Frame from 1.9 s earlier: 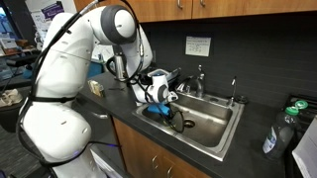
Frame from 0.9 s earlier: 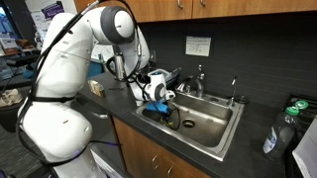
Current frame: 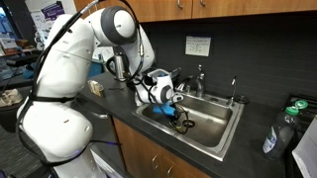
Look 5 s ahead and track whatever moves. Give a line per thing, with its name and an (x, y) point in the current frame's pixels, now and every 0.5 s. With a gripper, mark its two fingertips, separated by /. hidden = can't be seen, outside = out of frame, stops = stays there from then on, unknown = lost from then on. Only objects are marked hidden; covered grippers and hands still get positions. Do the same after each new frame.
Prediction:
yellow and green sponge: (177, 127) (172, 123) (169, 121) (174, 123) (178, 125) (176, 123) (173, 122) (171, 122) (168, 121) (167, 118) (166, 116)
gripper: (175, 124)/(173, 124) (171, 121)/(169, 121) (167, 119)/(165, 118) (170, 119)/(168, 119) (177, 122)/(175, 122) (175, 121)/(173, 121) (170, 118)/(168, 118) (169, 118)/(167, 118) (167, 118)/(165, 118) (164, 116)/(162, 116) (166, 114)/(164, 113)

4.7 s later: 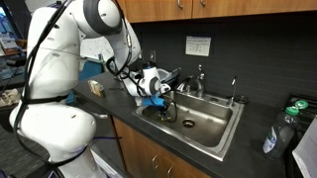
yellow and green sponge: (166, 117) (166, 116) (164, 116) (164, 117) (165, 116) (165, 114) (164, 112) (163, 109) (163, 106) (161, 103) (160, 102)
gripper: (165, 115)/(163, 115) (166, 113)/(164, 113) (164, 113)/(162, 113) (163, 113)/(161, 113) (163, 113)/(161, 113) (164, 111)/(162, 111) (164, 109)/(162, 108) (163, 106)/(162, 105) (162, 103)/(160, 103) (161, 100)/(159, 100) (160, 99)/(158, 99)

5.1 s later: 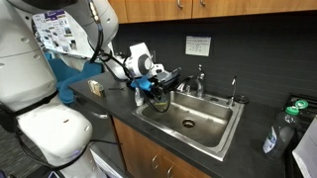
yellow and green sponge: (160, 102) (159, 102) (157, 102) (153, 103) (149, 103) (145, 105) (144, 107) (143, 109) stops
gripper: (160, 99)/(158, 99) (160, 98)/(158, 98) (157, 99)/(156, 98) (152, 99)/(151, 99) (147, 100)/(145, 99) (143, 101)/(142, 101) (141, 103)/(140, 103) (142, 104)/(138, 103) (145, 102)/(136, 100) (146, 99)/(136, 98) (143, 101)/(132, 99)

